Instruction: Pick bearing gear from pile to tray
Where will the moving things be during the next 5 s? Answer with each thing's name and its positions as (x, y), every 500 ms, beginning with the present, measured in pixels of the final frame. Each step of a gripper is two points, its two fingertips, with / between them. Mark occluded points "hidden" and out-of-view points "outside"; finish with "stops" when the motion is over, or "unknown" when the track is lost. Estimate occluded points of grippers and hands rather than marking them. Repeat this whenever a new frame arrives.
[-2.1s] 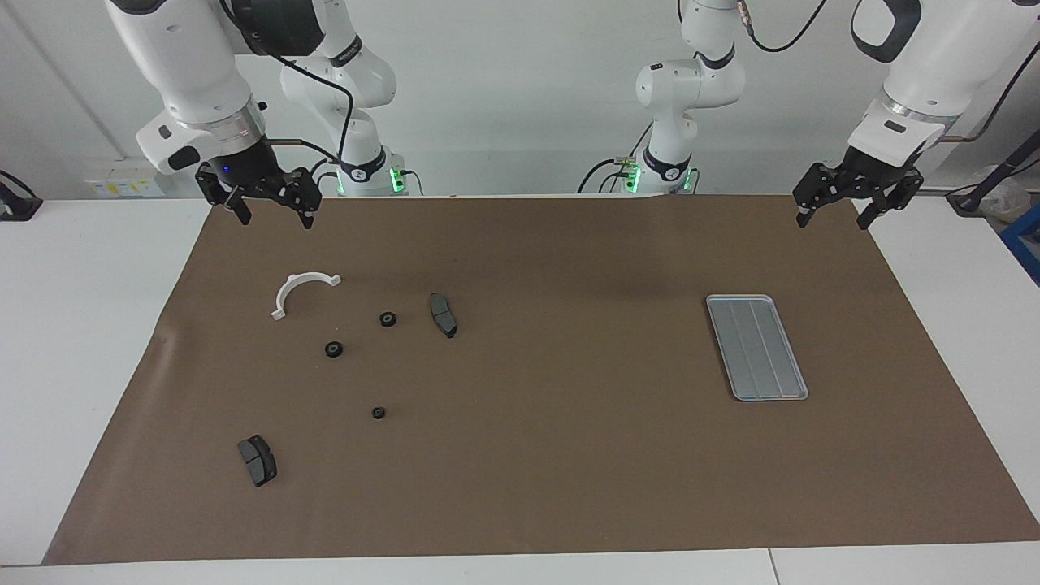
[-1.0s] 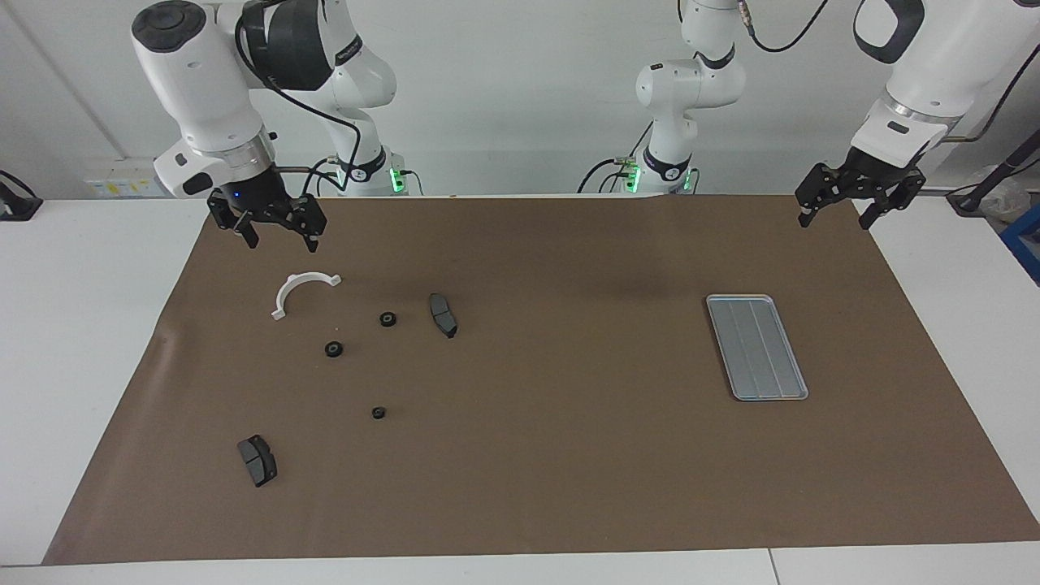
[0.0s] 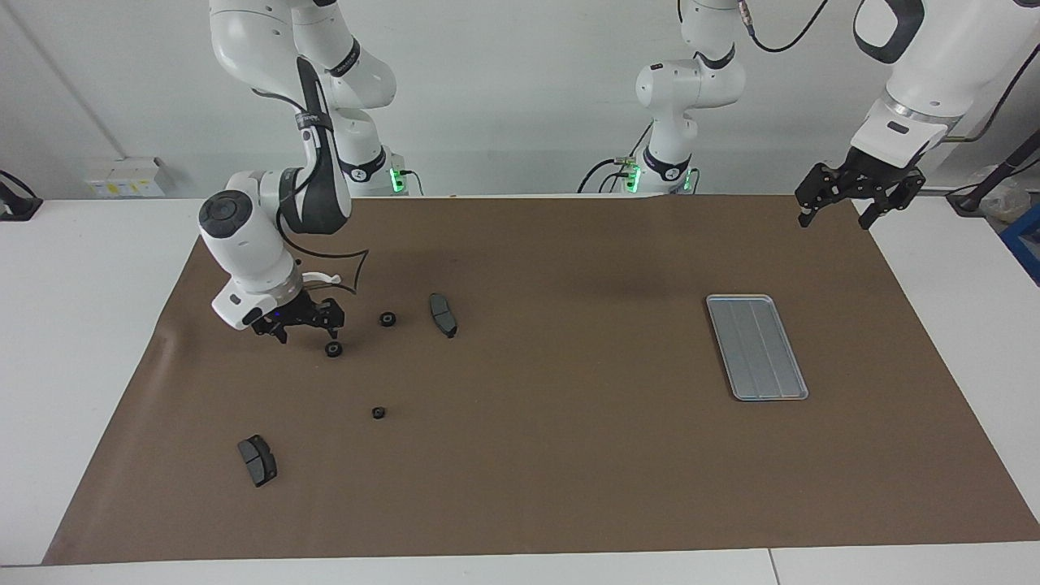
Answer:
black bearing gear: (333, 348) (333, 348) (333, 348) (334, 348) (338, 349) (356, 342) (439, 325) (499, 318) (546, 346) stops
robot's left gripper: (809, 220)/(866, 221) (809, 220)/(866, 221) (809, 220)/(866, 221) (809, 220)/(866, 221) (809, 220)/(866, 221) (809, 220)/(866, 221) (809, 220)/(866, 221) (809, 220)/(866, 221) (751, 234)/(803, 231) (619, 288)/(666, 281) (553, 335)/(597, 325)
robot's right gripper: (284, 338)/(331, 334) (296, 353)/(341, 348) (314, 352)/(351, 348) (322, 352)/(339, 351) (340, 346)/(356, 345) (426, 327)/(443, 327) (501, 317)/(517, 318) (535, 342)/(551, 343) (523, 339)/(562, 343) (466, 343)/(511, 349) (390, 323)/(435, 327)

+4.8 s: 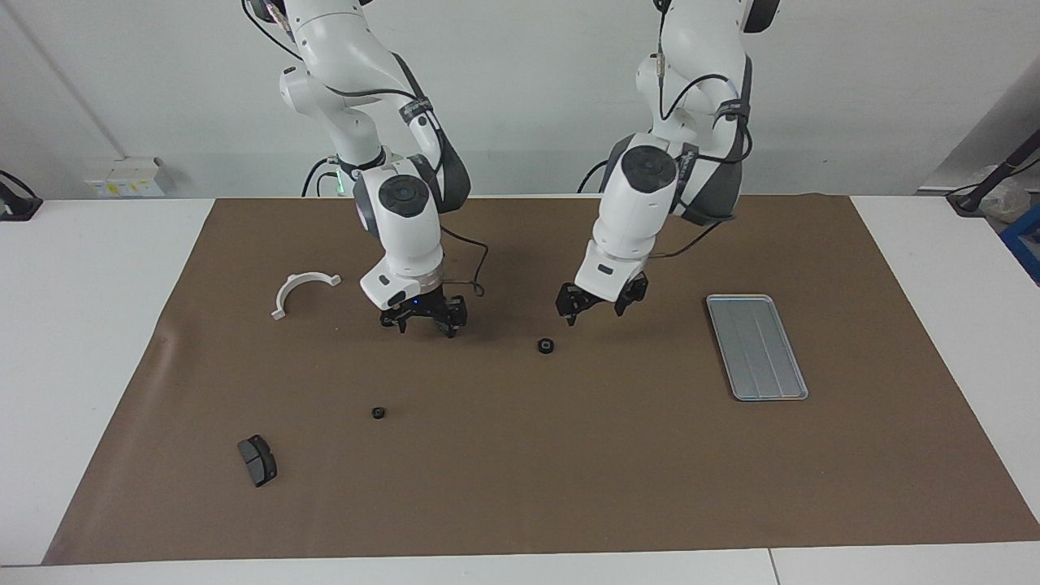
black bearing gear: (546, 346) (546, 346) (546, 346) (546, 346) (546, 346) (546, 346) (546, 346) (546, 346) (546, 346) (566, 350) (727, 348)
black bearing gear: (387, 318) (387, 318) (387, 318) (387, 318) (387, 318) (387, 318) (387, 318) (408, 328) (442, 329) (458, 331) (520, 339)
robot's left gripper: (579, 319)/(623, 310) (535, 346)/(578, 337) (527, 347)/(567, 340) (527, 344)/(559, 339) (530, 344)/(556, 340) (533, 345)/(556, 342) (535, 345)/(556, 343) (537, 345)/(552, 343) (538, 345)/(554, 343) (598, 354)/(615, 351) (744, 344)/(762, 343)
robot's right gripper: (409, 332)/(454, 336) (375, 316)/(419, 317) (368, 318)/(410, 317) (376, 316)/(401, 316) (377, 319)/(400, 319) (378, 320)/(400, 320) (381, 323)/(397, 322) (393, 331)/(409, 330) (445, 331)/(462, 330) (467, 334)/(483, 333) (521, 341)/(537, 342)

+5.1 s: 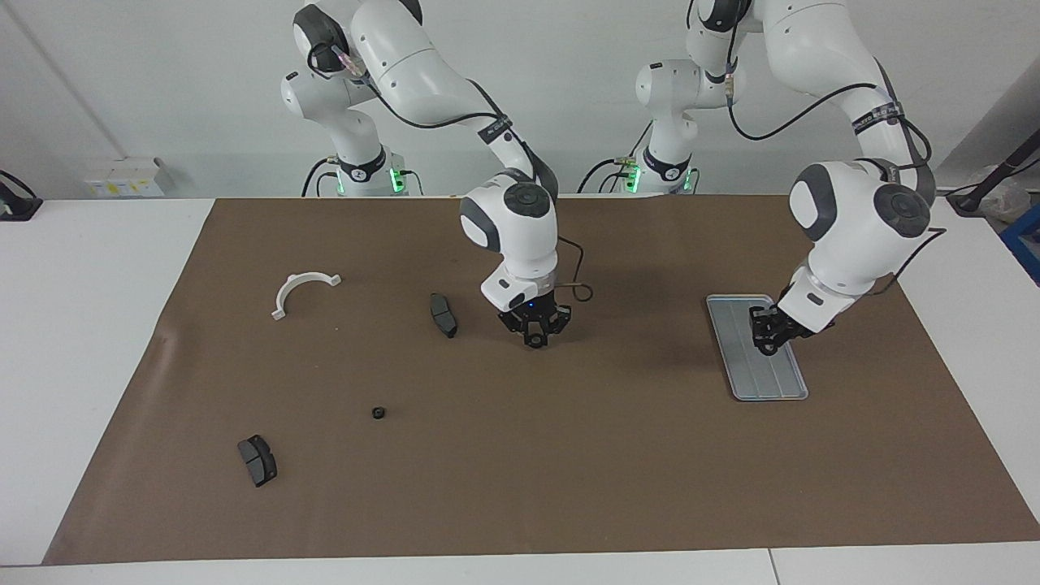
small black bearing gear: (379, 413) (379, 413) (379, 413) (379, 413) (379, 413) (379, 413) (379, 413) (379, 413) (377, 412) (373, 399) (382, 391)
robot's left gripper: (761, 342)/(779, 342) (760, 346)/(777, 347) (753, 348)/(769, 350) (745, 349)/(781, 353) (694, 354)/(734, 356) (573, 330)/(592, 329) (534, 344)/(551, 344) (533, 355)/(558, 353) (531, 351)/(559, 350) (533, 347)/(554, 346) (536, 346)/(551, 345)
robot's right gripper: (528, 343)/(544, 343) (530, 343)/(557, 344) (477, 366)/(522, 369) (377, 400)/(426, 401) (351, 413)/(398, 413) (361, 414)/(391, 415) (367, 416)/(383, 416) (370, 416)/(382, 416) (369, 416)/(381, 416) (366, 402)/(378, 402) (374, 395)/(387, 395)

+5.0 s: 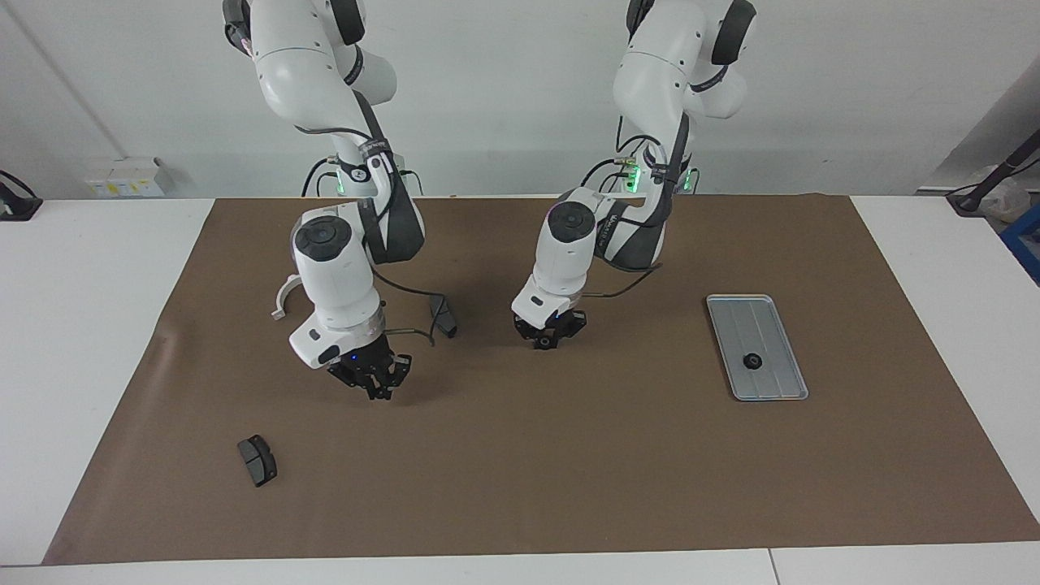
black bearing gear: (544, 341) (568, 347) (640, 358) (765, 339) (760, 334) stops
small black bearing gear: (380, 392) (402, 385) (444, 370) (532, 336) stops
robot's left gripper: (536, 346)/(551, 345) (577, 358)/(593, 356) (742, 360)/(760, 361) (760, 338)/(776, 341) (750, 331)/(775, 334) (703, 337)/(748, 338) (570, 324)/(608, 323) (530, 348)/(560, 347) (525, 341)/(553, 341) stops
robot's right gripper: (373, 396)/(386, 396) (405, 386)/(417, 386) (487, 353)/(499, 354) (527, 340)/(538, 340) (514, 340)/(552, 341) (441, 365)/(487, 372) (349, 326)/(399, 337) (268, 254)/(325, 264) (261, 241)/(318, 248) (268, 239)/(325, 244) (268, 240)/(326, 242)

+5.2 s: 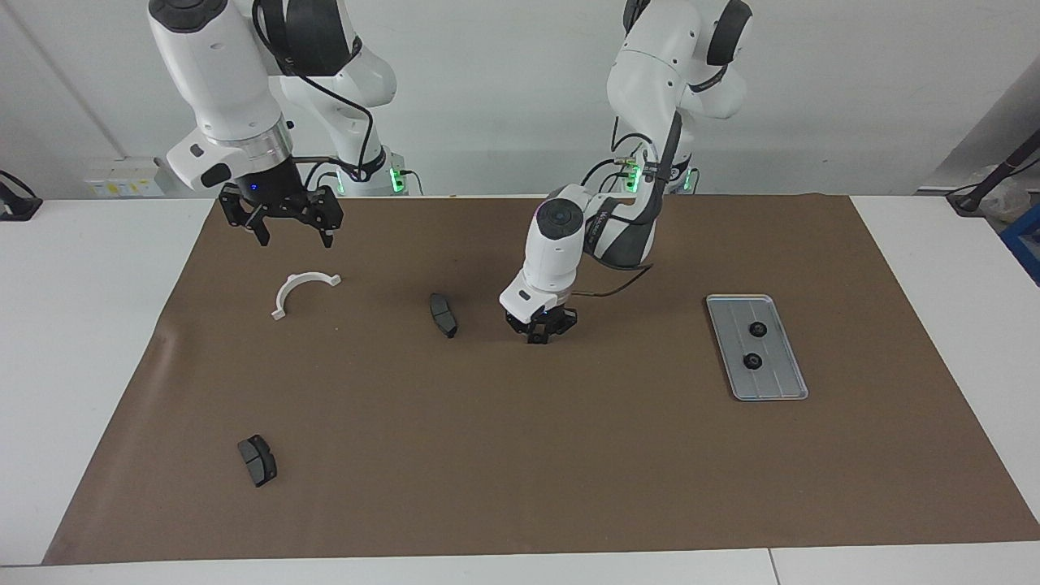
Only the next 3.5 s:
small black bearing gear: (536, 338) (541, 341) (621, 340) (741, 335) (740, 328) (735, 338) stops
robot's left gripper: (529, 341)/(542, 341) (537, 345)/(548, 345) (643, 354)/(655, 354) (750, 336)/(762, 338) (740, 327)/(751, 329) (725, 321)/(760, 328) (750, 318)/(799, 327) (788, 287)/(846, 296)

